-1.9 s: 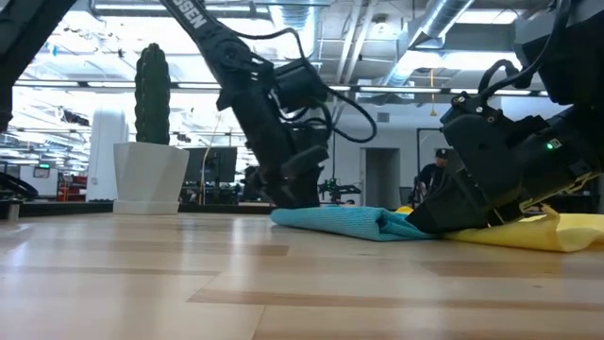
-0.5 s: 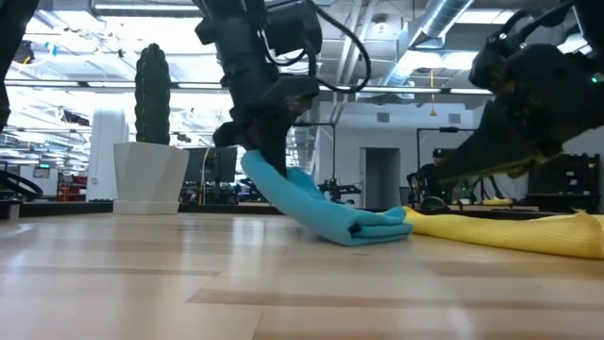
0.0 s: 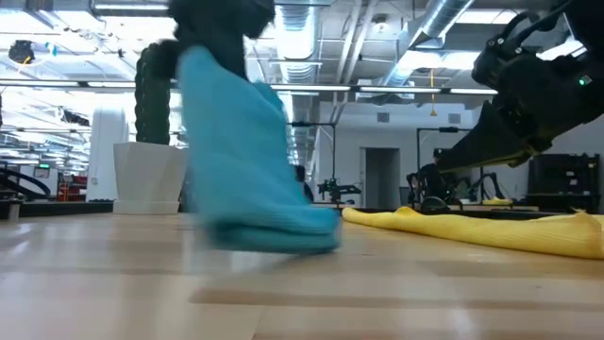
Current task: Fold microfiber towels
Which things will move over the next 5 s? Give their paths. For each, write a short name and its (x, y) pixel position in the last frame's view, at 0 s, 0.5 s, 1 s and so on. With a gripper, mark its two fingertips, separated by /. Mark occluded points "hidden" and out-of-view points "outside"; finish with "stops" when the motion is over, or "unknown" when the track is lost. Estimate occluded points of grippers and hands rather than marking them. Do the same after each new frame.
teal microfiber towel: (251, 165) (90, 156) (5, 38) (13, 26) hidden hidden hidden hidden hidden hidden hidden
robot's left gripper: (245, 95)/(245, 94) (152, 14)/(152, 14) outside outside outside outside outside (50, 11)/outside (284, 51)/(306, 32) (383, 137)/(398, 127) (398, 186)/(409, 184)
robot's right gripper: (438, 167)/(438, 167) (431, 171)/(431, 171) (430, 172)/(430, 172) (425, 176)/(425, 176) (421, 180)/(422, 180) (417, 184)/(418, 184) (415, 187)/(415, 188) (411, 164)/(411, 166) (482, 139)/(485, 143) (501, 139)/(508, 146) (501, 139)/(507, 146)

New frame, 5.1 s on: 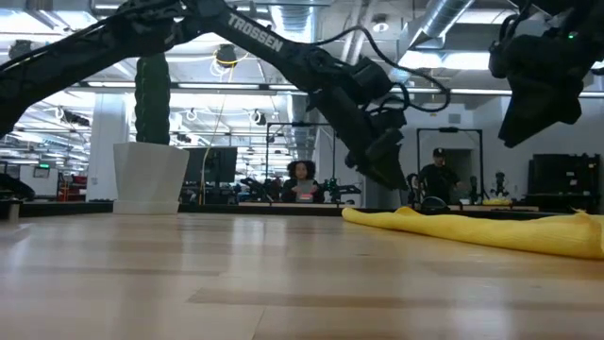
yellow microfiber towel: (500, 230) (500, 230) (499, 230) (484, 229) (469, 227) (456, 225) (450, 224) (445, 224) (442, 224) (439, 223) (436, 223)
robot's left gripper: (394, 187)/(404, 187) (381, 199)/(392, 203) (374, 213)/(382, 217) (366, 214)/(366, 214) (337, 191)/(337, 191) (328, 183)/(330, 183) (331, 192)/(332, 196) (325, 197)/(327, 197) (305, 188)/(305, 188) stops
robot's right gripper: (501, 139)/(507, 146) (500, 139)/(506, 146) (503, 135)/(508, 143) (501, 135)/(506, 142) (525, 112)/(522, 126) (537, 159)/(533, 166) (585, 191)/(573, 199) outside/(593, 201) outside outside outside

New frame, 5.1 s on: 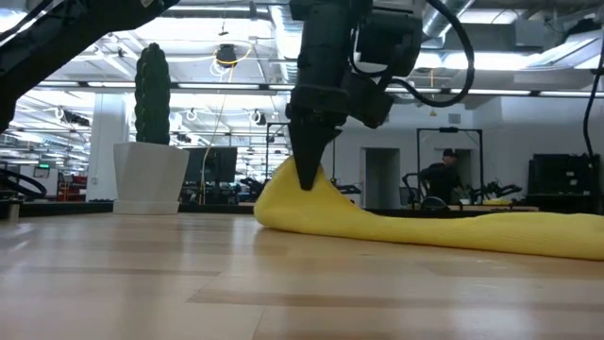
yellow microfiber towel: (436, 223) (442, 200) (429, 184) (407, 187) (393, 191) (395, 197) (405, 204) (413, 212) (420, 221) stops
robot's left gripper: (303, 187)/(303, 187) (301, 124)/(301, 124) (297, 81)/(297, 81) (229, 124)/(229, 124) (249, 153)/(249, 153) (261, 173)/(261, 173) (277, 179)/(277, 179) (287, 178)/(295, 181) (252, 162)/(267, 167) (241, 161)/(264, 147) (237, 184)/(260, 171)
robot's right gripper: outside outside (569, 116)/(569, 116) (575, 130)/(575, 130) (524, 146)/(524, 146) (522, 171)/(522, 171) (533, 188)/(534, 188) (528, 189)/(533, 188) (502, 176)/(512, 178) (506, 174)/(514, 176) (507, 174)/(514, 176)

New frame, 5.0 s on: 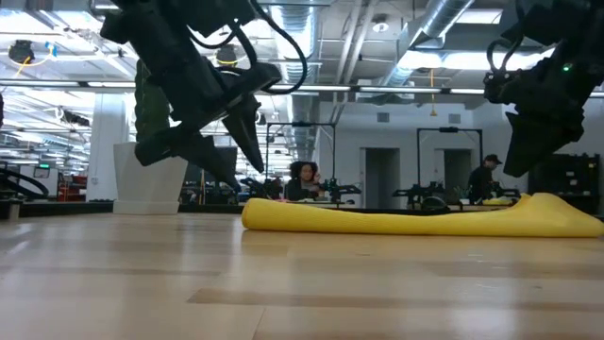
yellow microfiber towel: (420, 221) (420, 221) (422, 222) (412, 215) (395, 205) (377, 194) (359, 194) (349, 208) (360, 230) stops
robot's left gripper: (237, 184)/(260, 171) (245, 206)/(268, 193) (257, 202)/(271, 194) (288, 171)/(289, 171) (290, 123)/(290, 123) (286, 97)/(286, 97) (264, 97)/(264, 97) (231, 81)/(230, 77) (232, 100)/(235, 96) (179, 173)/(190, 170) (190, 207)/(215, 198)
robot's right gripper: (507, 174)/(514, 176) (507, 174)/(514, 176) (506, 173)/(513, 175) (528, 180)/(535, 182) (549, 183)/(559, 185) (521, 167)/(523, 174) (523, 215)/(522, 214) (526, 242)/(524, 238) (522, 238)/(520, 235) (510, 219)/(508, 219) (509, 219)/(507, 219)

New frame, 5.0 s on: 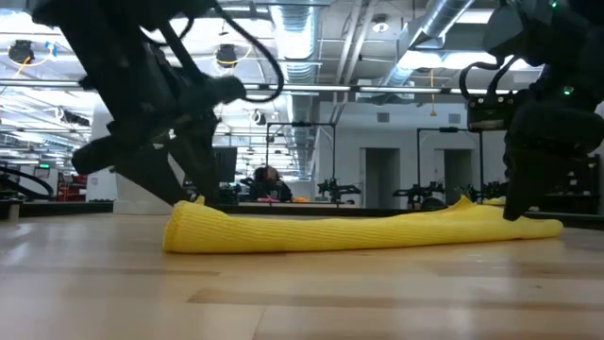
yellow microfiber towel: (359, 230) (359, 230) (349, 227) (302, 233) (298, 232) (281, 223) (251, 230) (238, 235) (240, 245) (241, 247) (285, 236)
robot's left gripper: (190, 207)/(215, 198) (221, 209)/(222, 208) (233, 175)/(233, 175) (159, 194)/(159, 194) (173, 222)/(173, 222) (184, 139)/(185, 138) (141, 129)/(142, 128) (109, 164)/(113, 161) (118, 125)/(149, 91) (222, 182)/(241, 166) (200, 240)/(200, 239)
robot's right gripper: (509, 219)/(507, 219) (509, 218)/(507, 218) (507, 218)/(505, 218) (507, 217)/(505, 217) (491, 209)/(490, 211) (463, 168)/(448, 175) (474, 211)/(453, 216) (472, 241)/(457, 245) (451, 196)/(439, 204) (395, 181)/(396, 183) (425, 231)/(425, 231)

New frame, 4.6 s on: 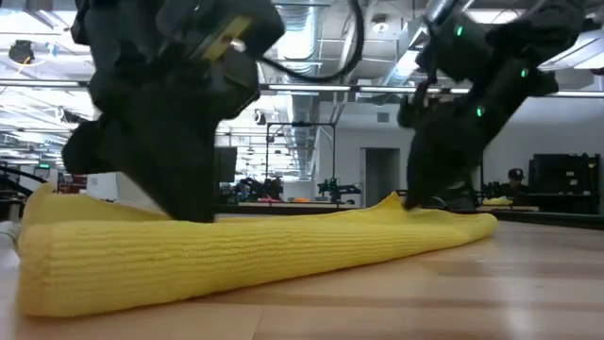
yellow microfiber towel: (241, 247) (297, 233) (314, 226) (318, 223) (325, 222) (330, 224) (334, 225) (302, 225) (299, 223) (316, 223) (313, 223)
robot's left gripper: (208, 220)/(218, 214) (219, 232)/(219, 232) (278, 120)/(278, 120) (242, 124)/(242, 124) (156, 212)/(156, 212) (181, 203)/(181, 203) (221, 143)/(221, 143) (138, 240)/(138, 240) (161, 221)/(161, 221) (211, 176)/(211, 176) (197, 178)/(197, 178)
robot's right gripper: (403, 204)/(404, 205) (430, 229)/(431, 229) (414, 215)/(415, 215) (423, 198)/(424, 199) (426, 165)/(427, 165) (440, 197)/(444, 198) (418, 168)/(427, 172) (428, 177)/(433, 180) (396, 159)/(397, 163) (391, 204)/(390, 206) (390, 240)/(390, 240)

